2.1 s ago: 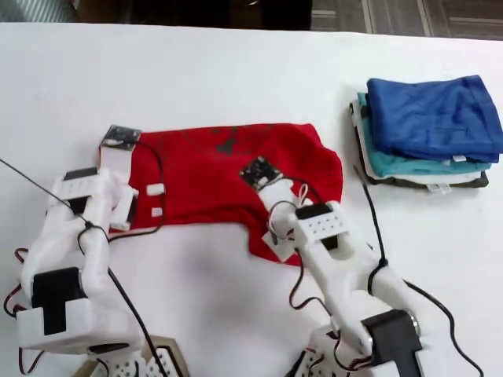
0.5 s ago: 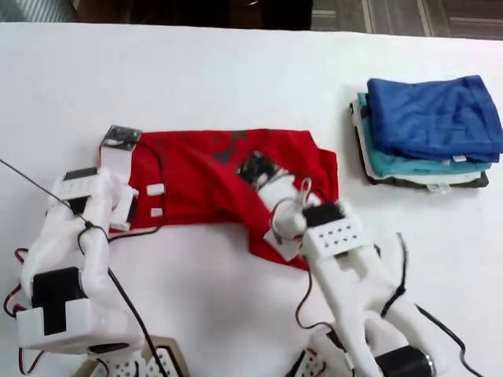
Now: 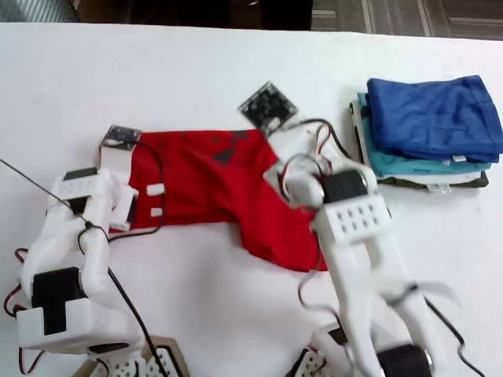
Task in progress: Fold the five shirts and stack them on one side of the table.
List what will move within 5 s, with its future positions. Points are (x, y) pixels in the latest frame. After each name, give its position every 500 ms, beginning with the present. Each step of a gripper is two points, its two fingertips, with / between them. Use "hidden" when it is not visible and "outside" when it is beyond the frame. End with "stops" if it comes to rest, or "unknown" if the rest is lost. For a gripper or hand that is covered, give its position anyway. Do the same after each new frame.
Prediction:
right gripper: (296, 198)/(303, 194) (316, 165)/(322, 162) (318, 147)/(326, 145) (309, 139)/(320, 135) (286, 145)/(302, 138) (293, 203)/(309, 196) (295, 233)/(310, 225) (277, 241)/(293, 231) (283, 230)/(297, 221) (279, 249)/(292, 239) (282, 251)/(296, 240)

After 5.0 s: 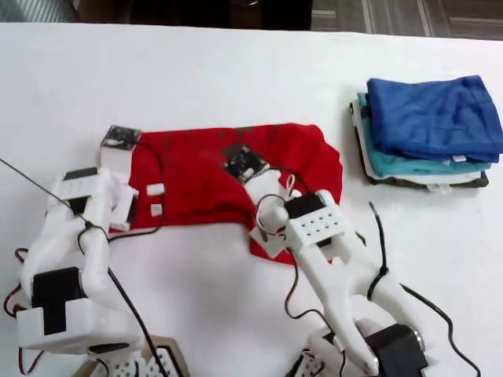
red shirt: (232, 185) (232, 185) (232, 185) (232, 186) (230, 188) (224, 182) (221, 179) (217, 176) stops
right gripper: (282, 251)/(296, 240) (290, 271)/(307, 256) (293, 278)/(309, 261) (291, 274)/(301, 263) (295, 262)/(301, 256) (299, 229)/(304, 225) (295, 207)/(301, 202) (291, 184)/(297, 179) (287, 167)/(294, 162) (281, 172)/(288, 167) (275, 178)/(282, 173)

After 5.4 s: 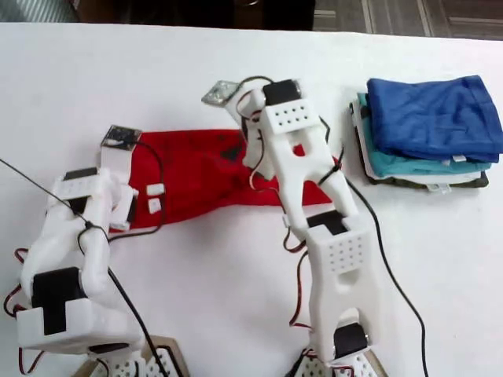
left gripper: (130, 220)/(120, 218) (130, 220)/(120, 218) (130, 220)/(120, 218) (130, 220)/(120, 218) (130, 220)/(120, 218) (130, 220)/(120, 219) (130, 221)/(120, 219) (120, 204)/(108, 203) (117, 187)/(97, 186) (121, 181)/(94, 181) (118, 180)/(95, 180)
right gripper: (270, 182)/(277, 177) (283, 182)/(292, 176) (297, 182)/(307, 176) (309, 184)/(321, 178) (325, 194)/(339, 188) (342, 228)/(356, 223) (343, 269)/(356, 265) stops

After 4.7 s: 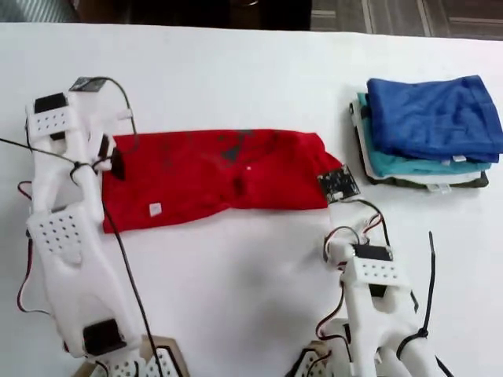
red shirt: (215, 174) (213, 176) (204, 179) (206, 180) (207, 180) (206, 181) (205, 181) (176, 185) (148, 188) (159, 186) (188, 179)
left gripper: (122, 179)/(93, 180) (115, 181)/(97, 180) (103, 188)/(88, 188) (112, 191)/(91, 190) (122, 194)/(99, 191) (113, 195)/(90, 193) (118, 209)/(103, 207) (81, 210)/(71, 209) (49, 205)/(42, 205) (98, 188)/(91, 187) (177, 169)/(170, 167)

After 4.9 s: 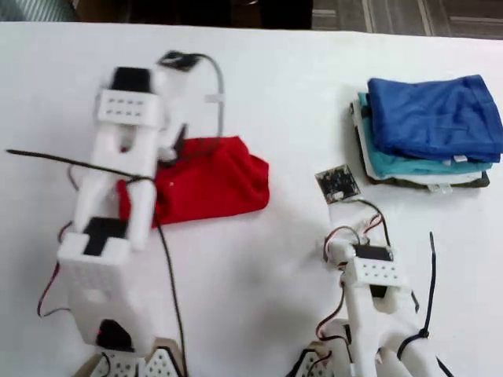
red shirt: (186, 180) (196, 178) (205, 175) stops
left gripper: (171, 169)/(164, 167) (200, 167)/(193, 165) (227, 166)/(220, 162) (241, 165)/(231, 160) (211, 155)/(193, 150) (124, 152)/(110, 153) (102, 188)/(90, 189) (102, 224)/(91, 227) (111, 243)/(99, 246) stops
right gripper: (341, 270)/(354, 266) (341, 270)/(354, 266) (341, 270)/(354, 266) (341, 270)/(354, 266) (341, 270)/(354, 266) (341, 270)/(354, 266) (341, 270)/(354, 266) (341, 270)/(354, 266) (328, 242)/(341, 237) (267, 202)/(279, 195) (200, 175)/(211, 167)

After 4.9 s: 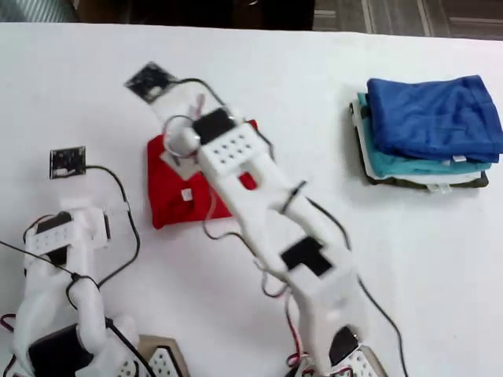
left gripper: (114, 244)/(102, 247) (114, 244)/(102, 247) (114, 244)/(102, 247) (114, 244)/(103, 246) (115, 243)/(103, 246) (115, 243)/(103, 246) (115, 243)/(103, 246) (115, 243)/(103, 246) (115, 243)/(103, 246) (112, 237)/(100, 239) (151, 182)/(139, 183)
right gripper: (198, 174)/(208, 166) (210, 179)/(220, 170) (222, 183)/(231, 175) (228, 178)/(237, 171) (227, 175)/(236, 168) (224, 186)/(234, 179) (232, 207)/(241, 200) (251, 200)/(260, 193) (258, 215)/(268, 208) (261, 180)/(272, 173) (275, 185)/(286, 180)

